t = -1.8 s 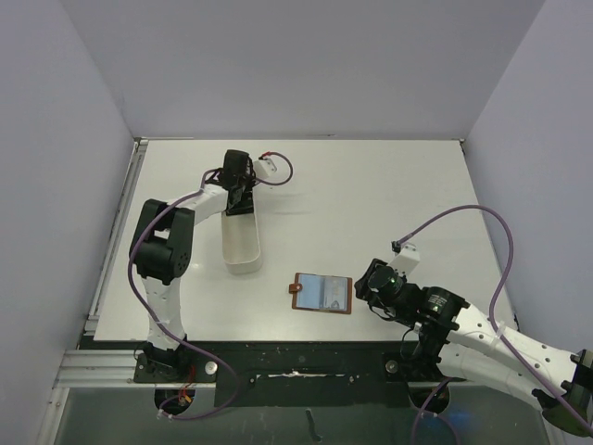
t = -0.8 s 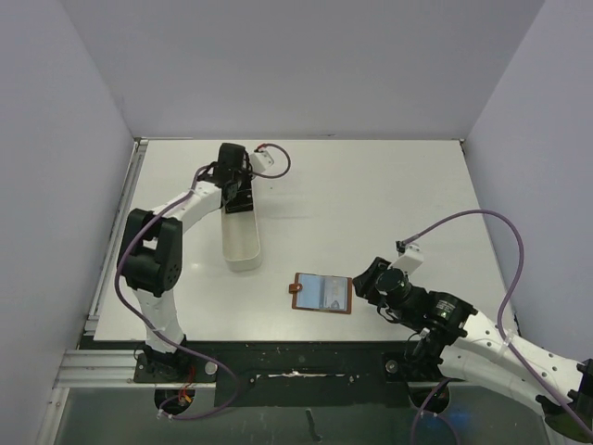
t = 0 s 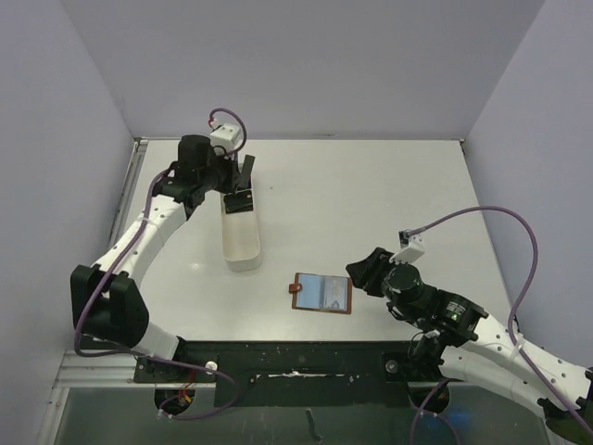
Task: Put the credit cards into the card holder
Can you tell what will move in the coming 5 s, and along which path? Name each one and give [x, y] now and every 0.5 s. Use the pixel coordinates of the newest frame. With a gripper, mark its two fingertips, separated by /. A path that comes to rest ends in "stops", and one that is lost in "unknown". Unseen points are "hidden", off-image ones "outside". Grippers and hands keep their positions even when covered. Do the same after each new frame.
black credit card: [246, 171] [294, 223] [312, 251] [318, 258] [328, 267] [335, 275] [331, 284] [328, 289] stops
robot's left gripper: [243, 179]/[243, 179] [292, 234]/[292, 234] [305, 262]/[305, 262] [304, 267]/[305, 265] [298, 270]/[302, 271] [299, 287]/[299, 287] [295, 299]/[295, 299] stops
robot's right gripper: [348, 267]/[358, 269] [327, 255]/[333, 256] [322, 249]/[327, 250] [326, 250]/[326, 250] [335, 262]/[335, 262] [342, 267]/[342, 267] [337, 276]/[337, 276] [335, 282]/[335, 282] [333, 282]/[333, 282] [332, 282]/[332, 282] [336, 285]/[336, 285]

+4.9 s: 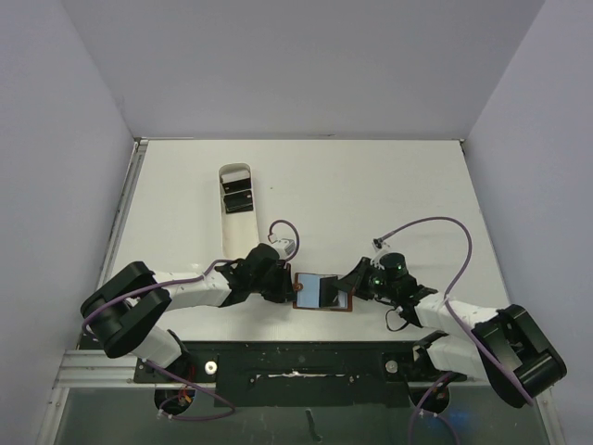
black credit card: [329, 291] [328, 291] [327, 291] [329, 290] [327, 290] [326, 290] [325, 289] [322, 290] [317, 289] [314, 290] [312, 290]
robot's right gripper: [335, 285]/[335, 285] [334, 285]/[334, 285] [333, 283]/[333, 283] [335, 280]/[335, 280] [330, 282]/[330, 282] [331, 282]/[331, 282] [327, 282]/[330, 282] [325, 282]/[334, 284] [315, 283]/[323, 285] [311, 285]/[318, 287] [317, 283]/[327, 285]

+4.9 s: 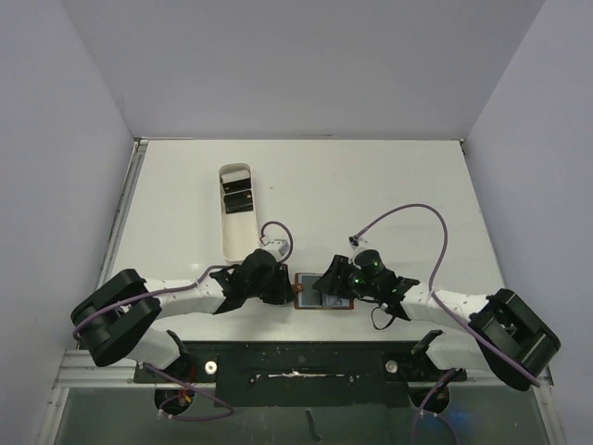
robot's left gripper: [294, 297]/[296, 297] [293, 284]/[300, 286] [295, 284]/[304, 287] [290, 286]/[298, 289] [287, 285]/[293, 288] [287, 290]/[287, 291] [289, 291]/[290, 291] [290, 291]/[290, 291] [290, 292]/[290, 292] [297, 292]/[298, 292] [306, 293]/[307, 293]
robot's right gripper: [314, 286]/[322, 288] [333, 282]/[348, 286] [344, 286]/[362, 292] [339, 284]/[357, 290] [338, 284]/[355, 290] [335, 283]/[351, 289] [332, 282]/[346, 288] [332, 281]/[345, 289] [332, 282]/[345, 289] [329, 277]/[338, 284] [318, 283]/[328, 289]

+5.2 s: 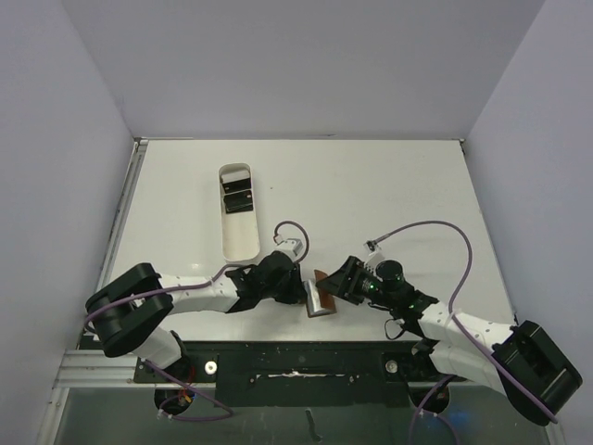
robot's right gripper: [317, 284]/[326, 289] [313, 289]/[324, 292] [313, 294]/[318, 294] [310, 294]/[315, 294] [309, 294]/[316, 294] [311, 296]/[319, 296] [306, 290]/[313, 290] [303, 294]/[309, 294] [301, 295]/[307, 295] stops

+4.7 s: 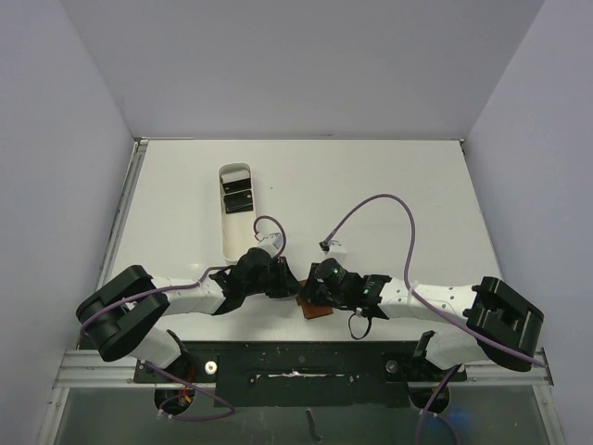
robot's left gripper: [302, 288]/[303, 288] [302, 288]/[303, 288] [301, 290]/[302, 290] [301, 289]/[302, 289] [301, 289]/[302, 289] [302, 289]/[302, 289] [302, 289]/[302, 289] [302, 289]/[303, 289] [301, 289]/[302, 289] [309, 288]/[309, 288] [319, 286]/[319, 286]
robot's right gripper: [300, 294]/[302, 294] [300, 295]/[302, 295] [304, 296]/[304, 296] [306, 295]/[306, 295] [307, 294]/[307, 294] [308, 295]/[308, 295] [310, 295]/[310, 295] [312, 295]/[312, 295] [314, 296]/[314, 296] [314, 296]/[314, 296] [320, 295]/[320, 296]

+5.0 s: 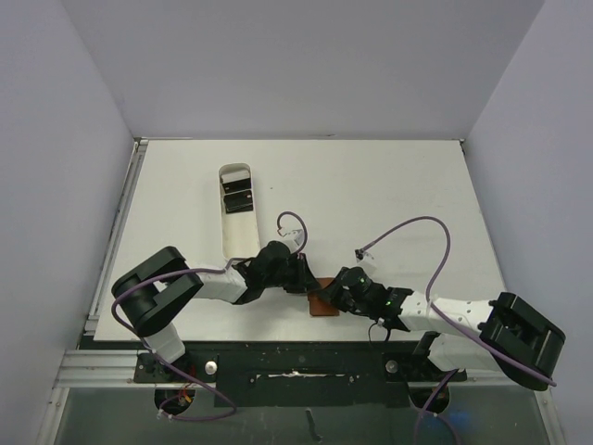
robot's left gripper: [319, 286]/[319, 286] [319, 287]/[319, 287] [319, 286]/[319, 286] [318, 285]/[318, 285] [308, 282]/[308, 282] [302, 274]/[302, 274] [315, 286]/[315, 286] [315, 296]/[315, 296] [315, 296]/[315, 296] [318, 286]/[318, 286] [323, 282]/[323, 282]
robot's right gripper: [320, 295]/[320, 295] [322, 296]/[322, 296] [322, 297]/[322, 297] [320, 296]/[320, 296] [313, 295]/[313, 295] [324, 287]/[331, 289] [329, 284]/[333, 285] [328, 292]/[332, 293] [325, 291]/[327, 292] stops

